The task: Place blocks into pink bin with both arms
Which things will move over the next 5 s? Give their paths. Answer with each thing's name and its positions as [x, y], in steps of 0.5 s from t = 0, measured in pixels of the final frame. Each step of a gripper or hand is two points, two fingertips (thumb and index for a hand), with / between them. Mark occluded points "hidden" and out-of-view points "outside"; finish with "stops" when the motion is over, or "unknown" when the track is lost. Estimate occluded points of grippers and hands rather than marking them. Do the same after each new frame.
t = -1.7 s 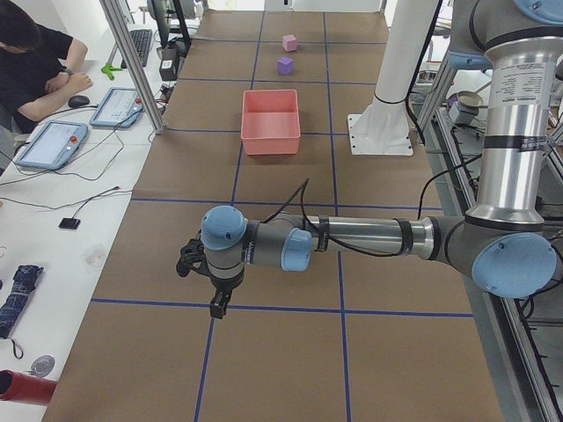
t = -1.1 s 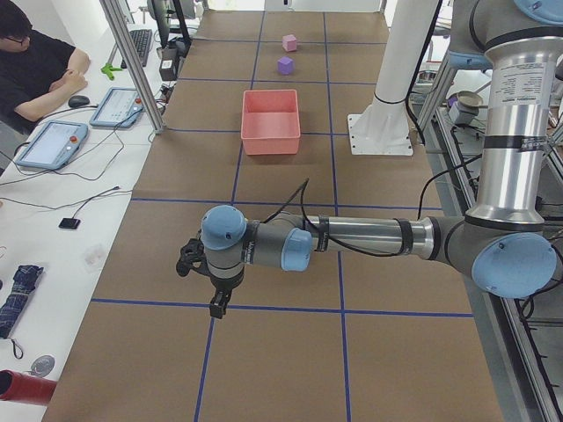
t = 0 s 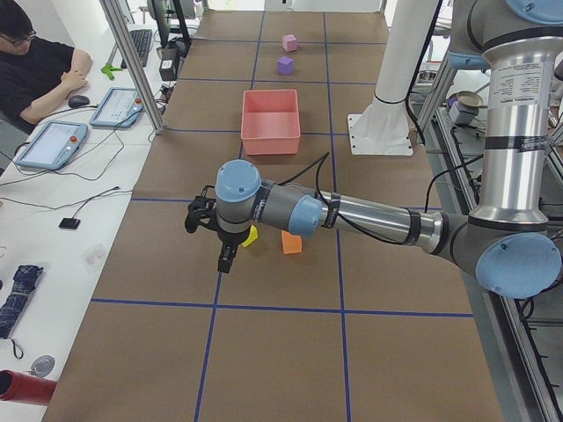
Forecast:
orange block: [292, 241] [292, 241] [292, 241] [292, 241] [292, 241] [292, 234] [289, 216] [279, 173] [272, 139] [269, 117] [267, 95]
human hand, with wristwatch on the left: [63, 75]/[62, 83] [44, 68]/[40, 74] [31, 63]/[27, 68] [34, 61]/[30, 68] [32, 64]/[27, 72] [30, 51]/[29, 61] [29, 39]/[29, 48] [30, 31]/[26, 30] [32, 24]/[26, 17] [38, 19]/[31, 12] [44, 14]/[36, 6]
robot's left gripper: [232, 259]/[239, 230] [262, 240]/[262, 214] [279, 239]/[277, 216] [285, 242]/[283, 220] [290, 248]/[289, 227] [293, 246]/[292, 232] [291, 229]/[289, 214] [285, 191]/[283, 176] [271, 132]/[266, 118] [272, 96]/[267, 84] [269, 92]/[265, 79]
robot's right gripper: [284, 5]/outside [283, 6]/outside [283, 6]/outside [283, 7]/[282, 0] [283, 7]/[282, 1] [282, 7]/[281, 1] [276, 7]/[276, 2] [274, 28]/[275, 23] [274, 45]/[279, 40] [278, 57]/[284, 50] [284, 64]/[289, 56]

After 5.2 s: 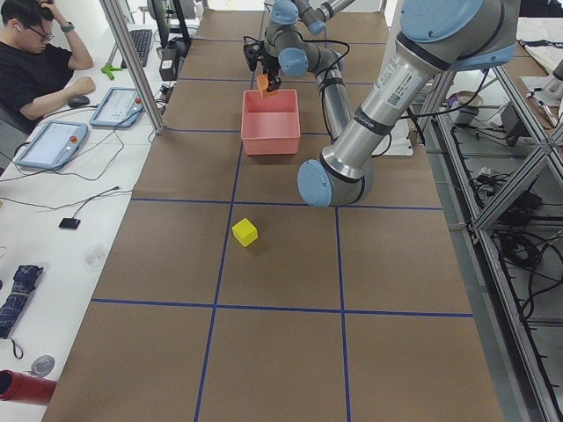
orange block: [266, 85] [269, 88] [273, 97] [278, 112] [284, 126] stops
purple block: hidden hidden hidden hidden [263, 23] hidden hidden hidden hidden [264, 100] [253, 117]
robot's left gripper: [269, 92]/[265, 80] [272, 94]/[268, 83] [275, 93]/[271, 81] [276, 96]/[272, 85] [279, 110]/[272, 94] [274, 101]/[268, 84] [248, 118]/[245, 101] [225, 158]/[228, 140] [228, 197]/[229, 178] [230, 220]/[226, 201] [237, 232]/[228, 214]
robot's right gripper: [285, 67]/[291, 59] [287, 69]/[291, 62] [284, 65]/[288, 60] [272, 46]/[277, 43] [262, 27]/[267, 26] [255, 24]/[259, 25] [254, 49]/[258, 49] [266, 84]/[268, 82] [268, 97]/[270, 94] stops

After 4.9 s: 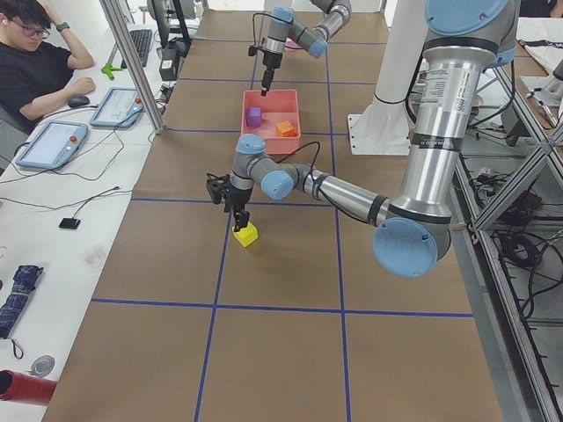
yellow block: [245, 232] [245, 232] [245, 232] [243, 228] [232, 202] [221, 176] [225, 131] [240, 113] [245, 106] [250, 98] [260, 96]
robot's left gripper: [236, 231]/[227, 213] [246, 238]/[236, 220] [252, 239]/[242, 222] [249, 237]/[242, 226] [235, 227]/[229, 216] [225, 183]/[218, 172] [231, 135]/[224, 124] [246, 117]/[239, 107] [249, 108]/[242, 98] [251, 105]/[244, 95] [260, 94]/[253, 86]
robot's right gripper: [264, 98]/[267, 93] [261, 94]/[264, 90] [254, 88]/[258, 83] [241, 67]/[245, 64] [237, 33]/[240, 30] [255, 28]/[253, 22] [272, 32]/[269, 24] [280, 37]/[276, 29] [286, 43]/[281, 35] [293, 45]/[287, 37] [294, 45]/[289, 40]

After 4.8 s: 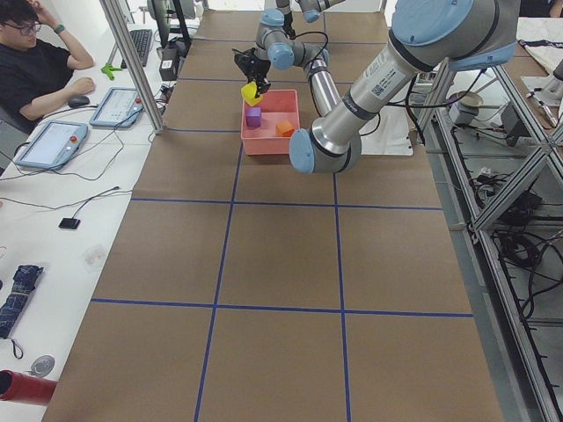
yellow block: [252, 93] [271, 100] [289, 107] stops
pink block: hidden hidden hidden [262, 21] hidden hidden [263, 85] [273, 105] [280, 115] stops
human hand, with wristwatch on the left: [37, 14]/[28, 3] [40, 11]/[31, 3] [43, 9]/[34, 3] [32, 18]/[23, 12] [30, 24]/[21, 18] [29, 29]/[20, 23] stops
robot's left gripper: [257, 98]/[250, 89] [266, 95]/[259, 87] [278, 93]/[267, 80] [268, 95]/[259, 82] [248, 129]/[245, 115] [238, 163]/[242, 149] [238, 201]/[246, 183] [243, 222]/[249, 202] [238, 243]/[245, 221] [232, 279]/[245, 253] [237, 306]/[250, 277]
robot's right gripper: [294, 45]/[289, 39] [292, 43]/[288, 38] [284, 33]/[281, 28] [269, 24]/[267, 21] [250, 32]/[251, 30] [250, 62]/[253, 59] [263, 85]/[266, 82] [266, 88]/[269, 84] [254, 64]/[257, 60] [255, 32]/[255, 27] [270, 16]/[268, 10]

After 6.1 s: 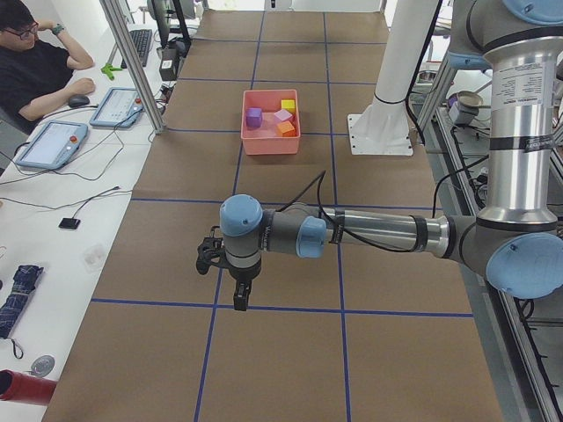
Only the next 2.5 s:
robot's left gripper: [244, 306]/[250, 275] [248, 301]/[253, 270] [248, 301]/[253, 271] [254, 307]/[259, 276] stops

